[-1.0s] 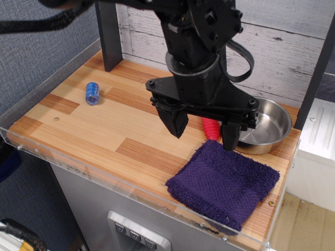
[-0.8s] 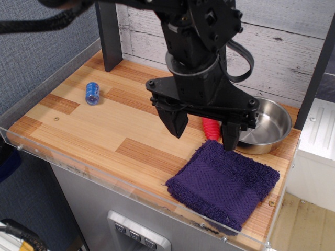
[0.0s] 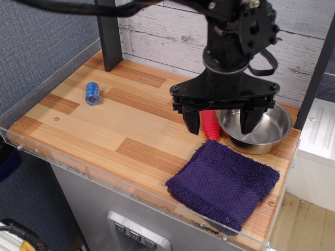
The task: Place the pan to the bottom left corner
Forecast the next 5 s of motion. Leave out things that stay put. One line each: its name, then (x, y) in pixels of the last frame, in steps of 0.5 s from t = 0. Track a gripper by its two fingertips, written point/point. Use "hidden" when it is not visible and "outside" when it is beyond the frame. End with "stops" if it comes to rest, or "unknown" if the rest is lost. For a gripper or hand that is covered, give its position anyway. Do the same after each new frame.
small steel pan: (254, 125) (254, 125) (254, 125) (254, 125) (254, 125) (259, 124) (266, 128) (248, 114) (218, 101) (155, 94) (117, 97)
black robot gripper: (195, 134)/(246, 133) (212, 138)/(256, 129) (230, 141)/(269, 128) (224, 145)/(258, 132) (225, 146)/(246, 138) (229, 143)/(240, 138) (234, 139)/(243, 134) (210, 125)/(220, 121) (173, 115)/(183, 110) (115, 109)/(125, 104) (81, 113)/(91, 108)

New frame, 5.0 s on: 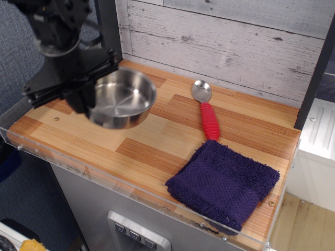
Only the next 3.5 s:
small steel pan: (117, 97) (96, 117) (88, 129) stops
black robot gripper: (81, 113)/(91, 108) (61, 132)/(72, 127) (54, 146)/(64, 141) (55, 151)/(67, 144) (57, 152)/(76, 140) (43, 159)/(81, 139) (41, 136)/(81, 111) (37, 121)/(81, 99)

